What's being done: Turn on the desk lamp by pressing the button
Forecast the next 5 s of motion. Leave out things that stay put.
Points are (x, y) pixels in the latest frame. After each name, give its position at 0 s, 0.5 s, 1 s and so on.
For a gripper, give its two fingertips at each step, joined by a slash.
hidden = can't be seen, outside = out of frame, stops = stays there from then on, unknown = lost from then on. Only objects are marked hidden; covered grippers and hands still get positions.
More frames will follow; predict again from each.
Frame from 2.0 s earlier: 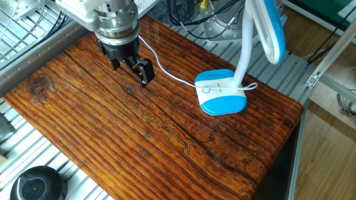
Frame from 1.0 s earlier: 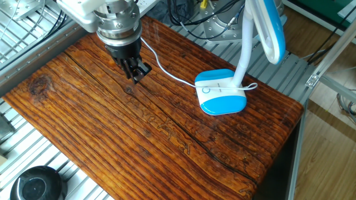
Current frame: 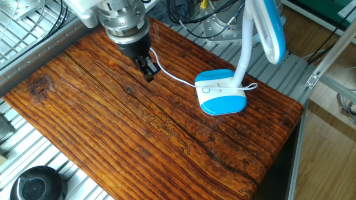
gripper: (148, 78)/(148, 78) (158, 79)/(158, 79) (160, 82)/(160, 82) (168, 83)/(167, 83) (178, 91)/(178, 90) (180, 90)/(180, 90) (178, 90)/(177, 90) (181, 90)/(181, 90) (189, 85)/(188, 85) (194, 86)/(193, 86) (195, 89)/(194, 89)

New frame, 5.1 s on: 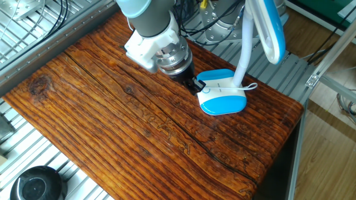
gripper: (195, 91)/(195, 91) (195, 94)/(195, 94) (196, 96)/(196, 96) (196, 99)/(196, 99) (194, 101)/(194, 101) (193, 103)/(192, 103) (190, 103)/(190, 103) (188, 99)/(188, 99) (185, 101)/(185, 101) (175, 107)/(175, 107) (176, 105)/(176, 105)

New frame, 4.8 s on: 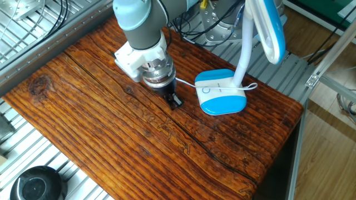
gripper: (173, 108)/(173, 108) (184, 98)/(183, 98) (191, 93)/(191, 93) (191, 90)/(191, 90) (194, 90)/(194, 90) (199, 98)/(199, 98) (201, 98)/(201, 98) (204, 96)/(203, 96) (205, 93)/(204, 93) (206, 90)/(206, 90) (203, 82)/(203, 82)

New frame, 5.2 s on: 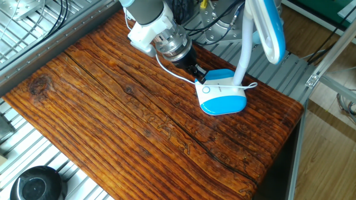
gripper: (204, 81)/(203, 81) (205, 83)/(204, 83) (206, 84)/(206, 84) (207, 86)/(207, 86) (206, 91)/(205, 91) (208, 92)/(208, 92) (212, 91)/(211, 91) (213, 90)/(212, 90) (212, 89)/(212, 89) stops

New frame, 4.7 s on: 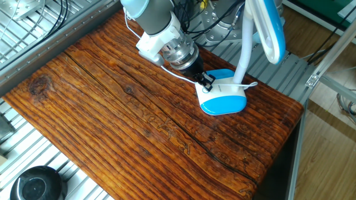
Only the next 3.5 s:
gripper: (210, 89)/(210, 88) (210, 87)/(210, 87) (209, 87)/(209, 87) (209, 88)/(209, 88) (209, 88)/(209, 88) (208, 86)/(208, 86) (191, 85)/(190, 84) (176, 83)/(176, 83)

